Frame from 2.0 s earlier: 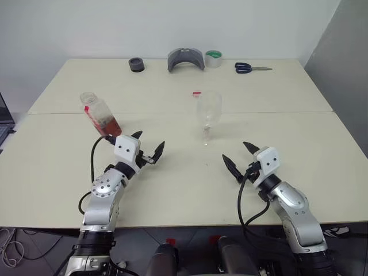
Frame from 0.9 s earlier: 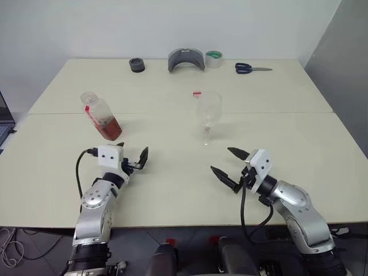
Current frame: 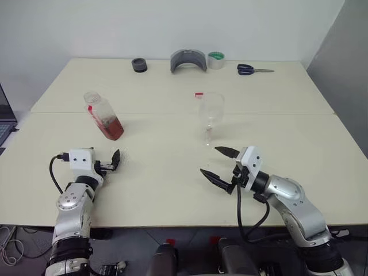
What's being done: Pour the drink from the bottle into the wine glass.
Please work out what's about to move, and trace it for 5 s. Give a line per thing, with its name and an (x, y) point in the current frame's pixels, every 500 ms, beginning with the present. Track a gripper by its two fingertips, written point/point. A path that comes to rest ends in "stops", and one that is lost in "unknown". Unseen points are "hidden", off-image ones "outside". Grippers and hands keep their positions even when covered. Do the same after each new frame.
clear plastic drink bottle: (104, 117) (106, 116) (106, 116) (106, 116) (106, 116) (106, 116) (137, 115) (171, 91) (182, 83) (191, 78) (191, 74)
left gripper: (93, 147)/(119, 149) (89, 131)/(116, 136) (82, 116)/(110, 118) (87, 112)/(113, 115) (92, 108)/(118, 112) (94, 109)/(114, 111) (125, 109)/(145, 112) (160, 85)/(179, 91) (179, 82)/(191, 80) (194, 82)/(199, 67) (194, 79)/(199, 63)
right gripper: (200, 168)/(214, 148) (195, 164)/(210, 143) (190, 161)/(205, 139) (189, 161)/(204, 139) (187, 162)/(202, 140) (187, 162)/(203, 140) (199, 155)/(216, 135) (224, 143)/(245, 127) (231, 134)/(253, 119) (235, 128)/(258, 113) (228, 135)/(249, 117)

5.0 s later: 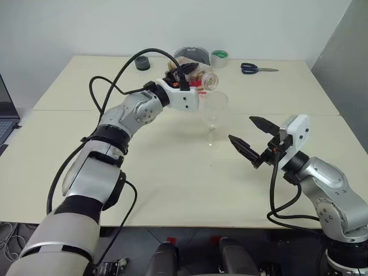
clear plastic drink bottle: (191, 74) (194, 71) (194, 70) (192, 67) (192, 66) (192, 65) (193, 66) (194, 75) (167, 84) (144, 115) (143, 116)
left gripper: (194, 79)/(199, 63) (197, 76)/(202, 62) (198, 76)/(203, 61) (197, 73)/(202, 58) (197, 71)/(201, 56) (197, 70)/(202, 55) (197, 71)/(202, 56) (191, 74)/(199, 60) (157, 78)/(177, 83) (132, 110)/(152, 112) (129, 112)/(155, 116)
right gripper: (228, 135)/(249, 117) (228, 136)/(248, 118) (225, 137)/(246, 120) (225, 139)/(245, 122) (225, 140)/(244, 122) (223, 141)/(243, 123) (223, 141)/(243, 123) (224, 138)/(245, 120) (212, 145)/(230, 124) (202, 151)/(219, 130) (200, 149)/(217, 128)

